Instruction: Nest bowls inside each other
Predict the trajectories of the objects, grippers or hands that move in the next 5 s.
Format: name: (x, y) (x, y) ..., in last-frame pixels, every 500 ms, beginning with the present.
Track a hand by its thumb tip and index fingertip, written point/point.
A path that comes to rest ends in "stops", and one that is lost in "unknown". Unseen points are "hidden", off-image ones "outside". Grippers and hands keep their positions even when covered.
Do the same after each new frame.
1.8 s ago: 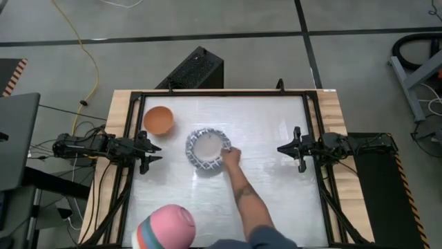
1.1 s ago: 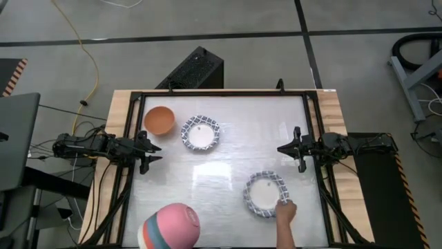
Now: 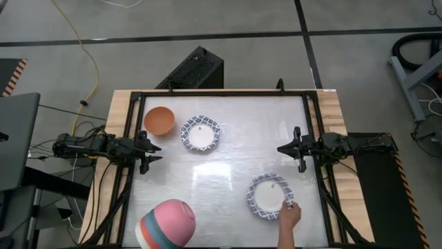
blue patterned paper plate: (270, 196) (276, 196) (274, 195) (281, 195) (289, 197) stops
blue patterned paper plate: (270, 196) (276, 196) (274, 195) (281, 195) (289, 197) (270, 191) (238, 173) (268, 113) (277, 106) stops
pink bowl: (175, 221) (178, 221) (175, 214) (175, 212) (177, 215) (178, 219) (180, 222) (197, 211) hidden (256, 139) (256, 139)
green bowl: (168, 225) (171, 224) (168, 218) (169, 216) (171, 218) (172, 222) (174, 225) (190, 213) hidden hidden (199, 211)
blue bowl: (164, 228) (166, 227) (165, 220) (165, 217) (168, 220) (169, 224) (171, 226) (186, 215) hidden hidden hidden
red bowl: (160, 231) (162, 230) (160, 223) (161, 220) (165, 221) (166, 226) (167, 228) (181, 217) hidden hidden hidden
cream bowl: (155, 234) (157, 232) (156, 226) (157, 222) (161, 224) (163, 228) (164, 230) (177, 220) hidden hidden hidden
hand on the right: (285, 202)/(292, 203) (290, 201)/(298, 203) (289, 200)/(297, 202) (296, 200)/(303, 202) (304, 203)/(311, 205) (287, 196)/(296, 190) (251, 179)/(261, 173) (211, 192)/(215, 183) outside outside (211, 205)/(208, 196)

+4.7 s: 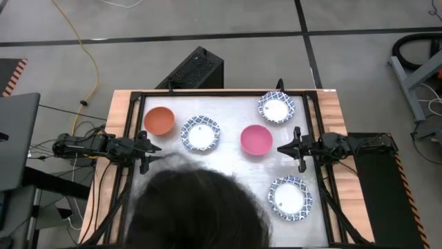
blue patterned paper plate: (290, 198) (290, 198) (290, 198) (290, 198) (290, 198) (290, 198) (290, 198) (290, 198) (290, 198) (292, 196) (303, 203)
green bowl: hidden (199, 211) (215, 189) (230, 167) (233, 163) stops
blue bowl: hidden hidden hidden (180, 210) (171, 208) (160, 206) (149, 203) stops
red bowl: hidden hidden hidden (174, 214) (172, 215) (169, 217) (166, 219) (225, 216) (259, 220) stops
cream bowl: hidden hidden hidden (168, 217) (166, 219) (164, 222) (161, 224) (194, 215) stops
hand on the left: outside outside outside (167, 216)/(159, 221) (162, 218)/(154, 224) (155, 220)/(148, 227) (148, 223)/(142, 230) (182, 213)/(176, 218) (180, 216)/(173, 217) (166, 225)/(162, 205) (155, 225)/(154, 209)
hand on the right: outside (211, 205)/(208, 196) (224, 191)/(229, 186) (238, 176)/(251, 176) (225, 186)/(233, 181) (206, 202)/(205, 190) (186, 218)/(178, 199) (240, 233)/(242, 209) (275, 221)/(280, 216) (295, 223)/(298, 207) (294, 223)/(299, 209)

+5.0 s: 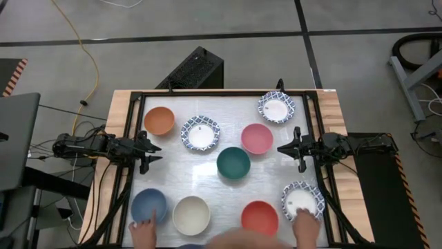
hand on the left: (155, 225)/(154, 209) (203, 203)/(208, 182) (224, 181)/(233, 169) (241, 190)/(242, 173) outside outside outside outside outside outside outside
hand on the right: (294, 223)/(299, 209) (254, 152)/(258, 145) (251, 156)/(256, 150) (246, 230)/(257, 214) outside outside outside outside outside outside outside

